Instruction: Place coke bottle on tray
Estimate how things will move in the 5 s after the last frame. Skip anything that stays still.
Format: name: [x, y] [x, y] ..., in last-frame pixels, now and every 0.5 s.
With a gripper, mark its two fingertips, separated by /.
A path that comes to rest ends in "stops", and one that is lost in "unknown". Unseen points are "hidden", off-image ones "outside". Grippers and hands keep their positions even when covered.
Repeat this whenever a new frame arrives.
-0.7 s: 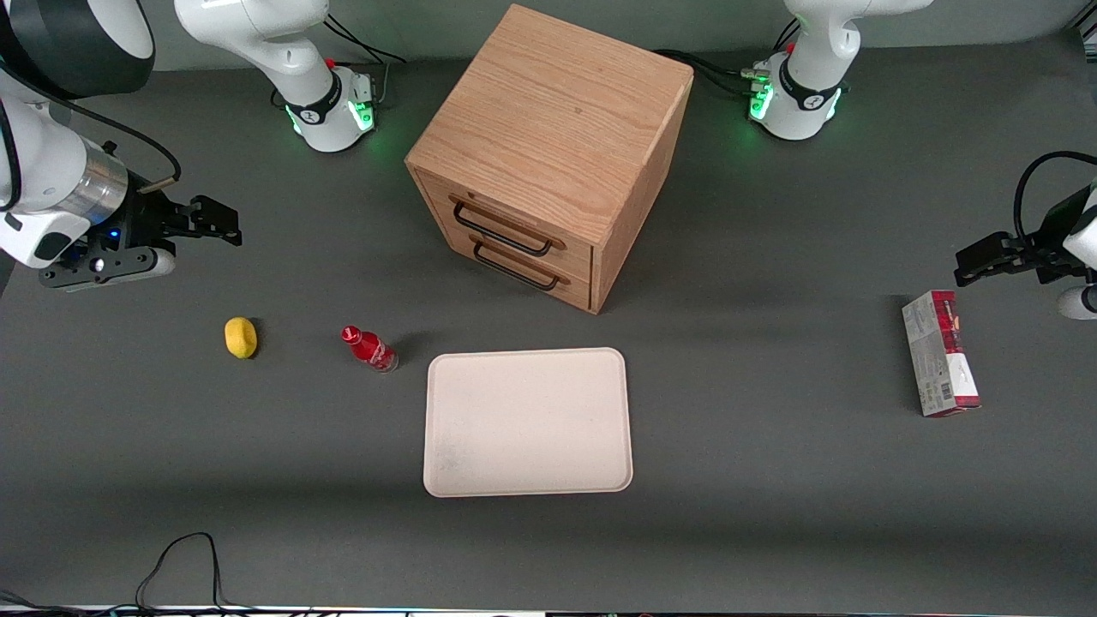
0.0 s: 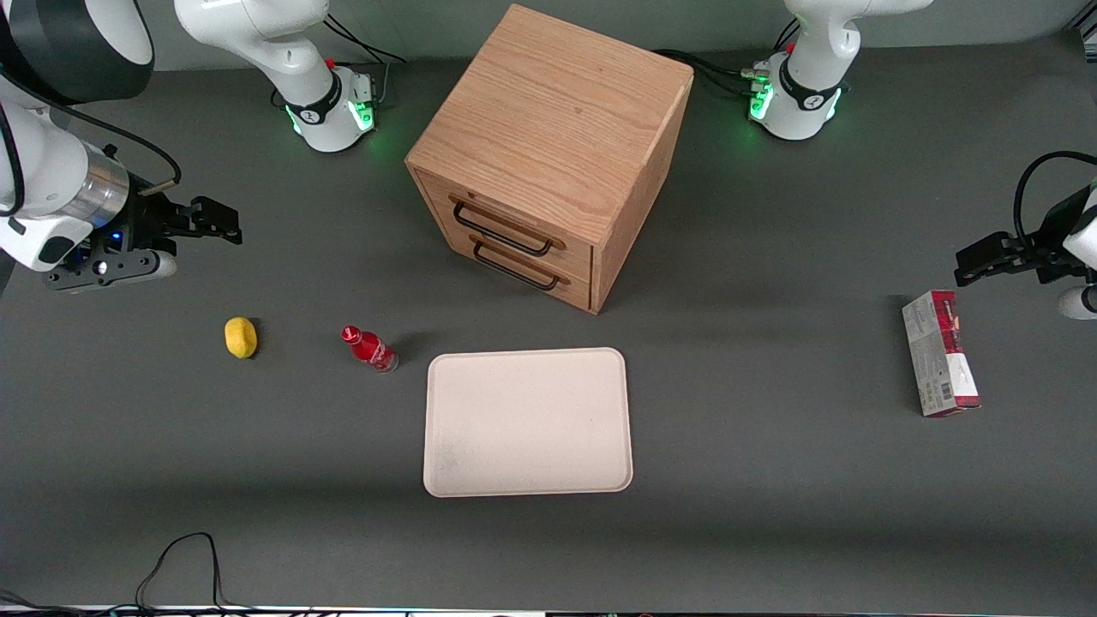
red coke bottle: [370, 350] [370, 350] [370, 350] [370, 350] [370, 350] [370, 350] [370, 350] [370, 350] [371, 350] [351, 351] [313, 341]
gripper: [178, 250]/[239, 239] [211, 254]/[272, 244] [264, 263]/[326, 255] [280, 310]/[340, 303] [317, 352]/[371, 347] [332, 351]/[383, 346] [333, 342]/[383, 335] [334, 337]/[382, 330] [350, 337]/[367, 334] [338, 342]/[355, 340] [270, 319]/[290, 317]

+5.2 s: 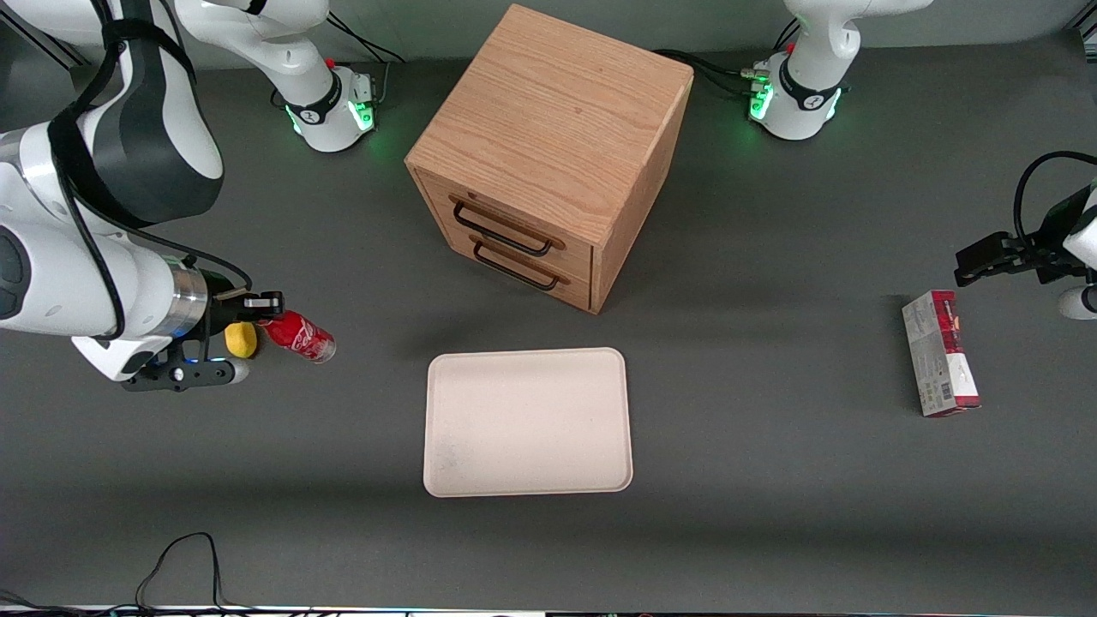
red coke bottle: [298, 334] [347, 388] [422, 449] [430, 452] stops
gripper: [262, 315]/[282, 314] [316, 371]/[335, 373] [399, 429]/[415, 434] [408, 431]/[424, 436] [408, 430]/[435, 439] [398, 425]/[445, 441] [389, 417]/[437, 433] [311, 356]/[366, 356] [230, 271]/[287, 263] [208, 257]/[266, 247] [188, 249]/[249, 239]

